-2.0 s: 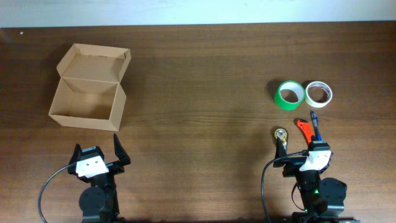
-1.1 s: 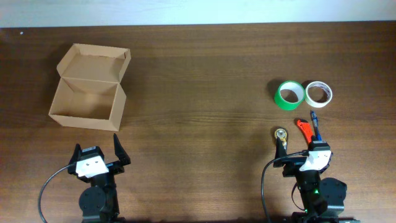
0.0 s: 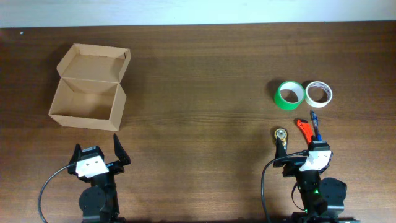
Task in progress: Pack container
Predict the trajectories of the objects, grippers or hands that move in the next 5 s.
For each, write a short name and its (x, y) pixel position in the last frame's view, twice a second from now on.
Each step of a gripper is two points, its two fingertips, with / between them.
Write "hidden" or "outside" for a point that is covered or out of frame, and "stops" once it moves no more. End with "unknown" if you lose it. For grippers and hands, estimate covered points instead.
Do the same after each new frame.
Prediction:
open cardboard box: (90, 87) (90, 87) (90, 87) (90, 87) (90, 87) (90, 87) (90, 87) (90, 87) (88, 88) (87, 74) (97, 43)
robot's left gripper: (80, 146)/(114, 136) (83, 145)/(116, 135) (65, 136)/(102, 123) (57, 82)/(97, 70) (63, 79)/(103, 73) (92, 88)/(115, 87) (102, 109)/(122, 109) (100, 108)/(117, 109) (105, 115)/(115, 115) (113, 115)/(113, 115) (131, 72)/(131, 72)
robot's right gripper: (279, 139)/(311, 137) (279, 139)/(311, 137) (277, 138)/(307, 135) (293, 109)/(328, 106) (339, 91)/(374, 99) (352, 90)/(386, 101) stops

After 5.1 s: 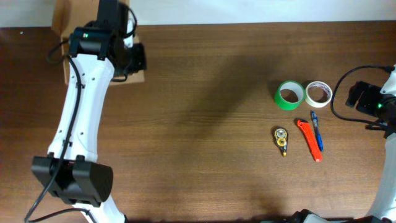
open cardboard box: (99, 37) (150, 42) (201, 61) (224, 76) (237, 79) (236, 82) (235, 86) stops
robot's left gripper: (136, 65)/(136, 65) (197, 73)/(197, 73) (232, 98)/(232, 98) (253, 112)/(253, 112) (261, 113)/(261, 113) (258, 115)/(259, 115) (249, 105)/(265, 109) (202, 44)/(220, 46) (70, 35)/(90, 29) (24, 63)/(58, 48) (27, 64)/(60, 49)
robot's right gripper: (352, 90)/(386, 101) (352, 90)/(386, 101) (352, 90)/(386, 101) (352, 90)/(386, 101) (352, 90)/(386, 101) (352, 90)/(386, 101) (352, 90)/(386, 101) (352, 90)/(386, 101) (351, 90)/(385, 101) (328, 81)/(350, 89) (284, 93)/(302, 99)

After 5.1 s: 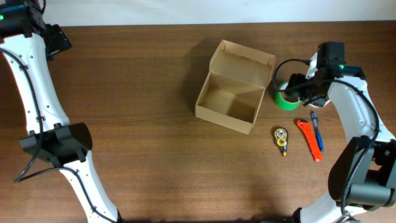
green tape roll: (289, 95) (289, 96) (289, 98) (288, 98) (276, 81) (257, 55) (226, 76) (220, 86) (221, 95) (218, 95) (216, 91)
robot's right gripper: (286, 91)/(305, 97) (292, 94)/(311, 101) (293, 103)/(306, 107) (299, 104)/(299, 104) (317, 65)/(317, 65) (266, 51)/(266, 51) (232, 70)/(232, 70) (231, 80)/(231, 80) (231, 91)/(231, 91) (228, 88)/(228, 88) (226, 85)/(226, 85)

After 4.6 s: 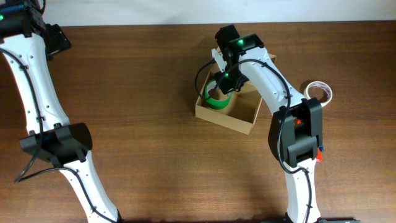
white tape roll: (318, 94) (318, 94) (318, 94) (318, 94) (318, 94) (318, 94) (318, 94) (318, 94) (318, 95) (303, 76) (280, 46)
robot's right gripper: (228, 88)/(228, 88) (226, 85)/(226, 85) (226, 89)/(226, 89) (224, 92)/(229, 89) (225, 76)/(231, 73) (280, 39)/(292, 36) (348, 81)/(365, 85) (333, 89)/(346, 94) (325, 99)/(331, 101) (325, 103)/(326, 103) (329, 53)/(329, 53)

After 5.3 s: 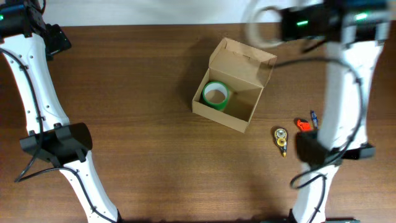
white tape roll: (266, 27) (207, 77) (219, 80) (222, 90) (219, 89) (215, 87) (215, 91) stops
robot's right gripper: (265, 28)/(266, 28) (218, 69)/(218, 69) (231, 73)/(231, 73) (232, 85)/(232, 85) (229, 85)/(229, 85) (225, 83)/(225, 83) (222, 90)/(227, 87) (219, 93)/(231, 86) (241, 50)/(261, 40) (321, 92)/(342, 94) (281, 131)/(299, 132)

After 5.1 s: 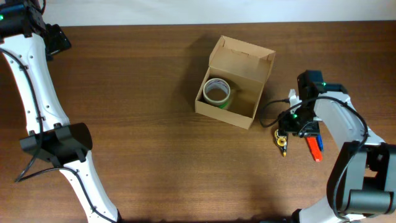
yellow and black correction tape dispenser: (281, 141) (281, 141) (281, 141) (282, 140) (286, 122) (283, 95) (259, 91) (244, 90) (243, 96) (243, 100) (246, 104)
robot's right gripper: (280, 135)/(298, 136) (276, 139)/(294, 140) (272, 142)/(289, 143) (278, 143)/(287, 144) (278, 133)/(285, 134) (290, 75)/(298, 75) (251, 76)/(259, 76) (237, 95)/(244, 96) (238, 95)/(245, 97) (243, 105)/(249, 107) (242, 108)/(248, 111)

